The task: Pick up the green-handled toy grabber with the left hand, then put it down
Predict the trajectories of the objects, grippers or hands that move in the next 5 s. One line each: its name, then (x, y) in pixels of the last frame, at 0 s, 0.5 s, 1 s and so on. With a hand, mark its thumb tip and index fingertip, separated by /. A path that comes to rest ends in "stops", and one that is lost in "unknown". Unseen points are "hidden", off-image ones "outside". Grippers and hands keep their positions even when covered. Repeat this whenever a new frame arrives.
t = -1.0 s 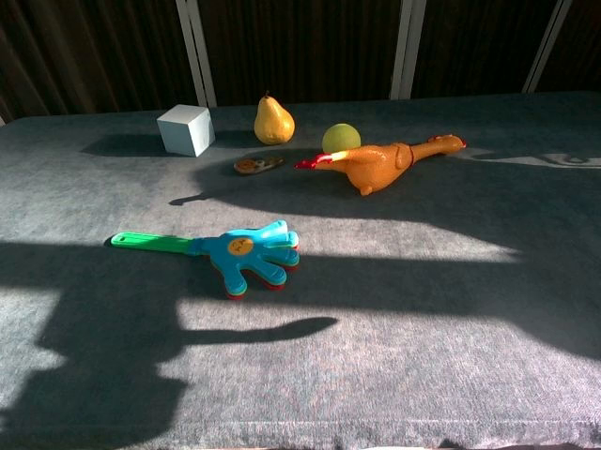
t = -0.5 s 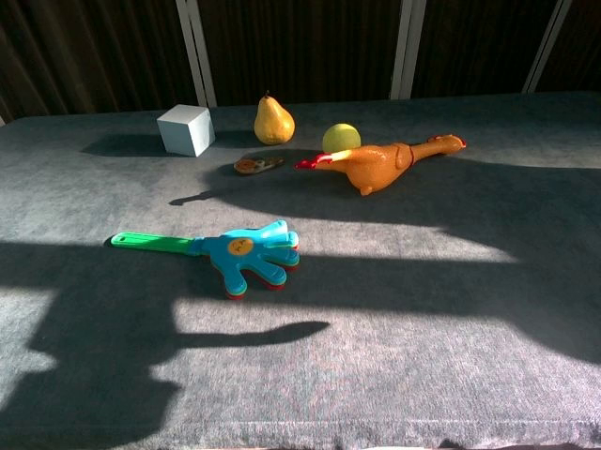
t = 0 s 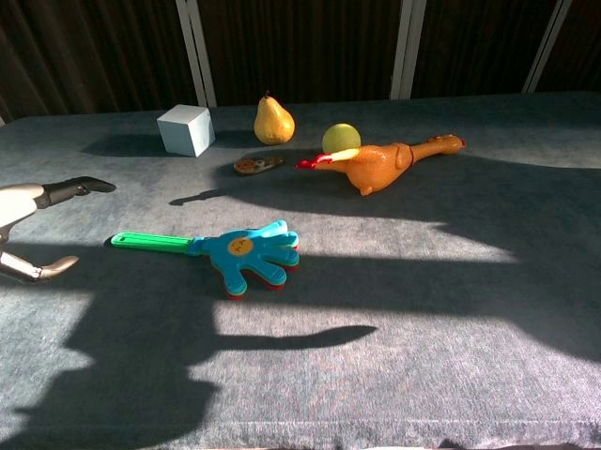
blue hand-shaped clapper toy with green handle: (229, 252) (229, 252) (229, 252) (229, 252) (233, 239) (227, 198) (195, 117) (144, 74) (190, 139) (51, 42) (72, 60)
left robot hand: (77, 259)/(115, 188) (155, 263)/(186, 218) (179, 263)/(204, 230) (192, 262)/(208, 239) (196, 247)/(208, 226) (188, 218)/(196, 191) (157, 165)/(159, 147) (123, 119)/(132, 128) (147, 169)/(161, 149) (64, 48)/(68, 56) (54, 56)/(56, 79)

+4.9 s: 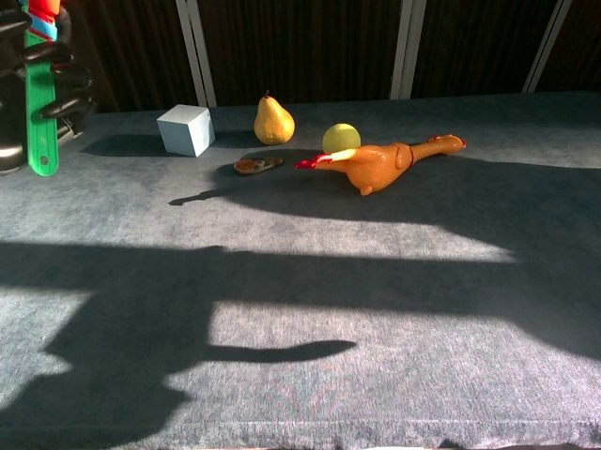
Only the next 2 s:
blue hand-shaped clapper toy with green handle: (39, 28) (202, 186) (218, 235) (220, 239) (221, 241)
left robot hand: (28, 19)/(26, 54) (157, 204)/(174, 179) (178, 245)/(193, 224) (159, 245)/(190, 179) (109, 202)/(144, 116)

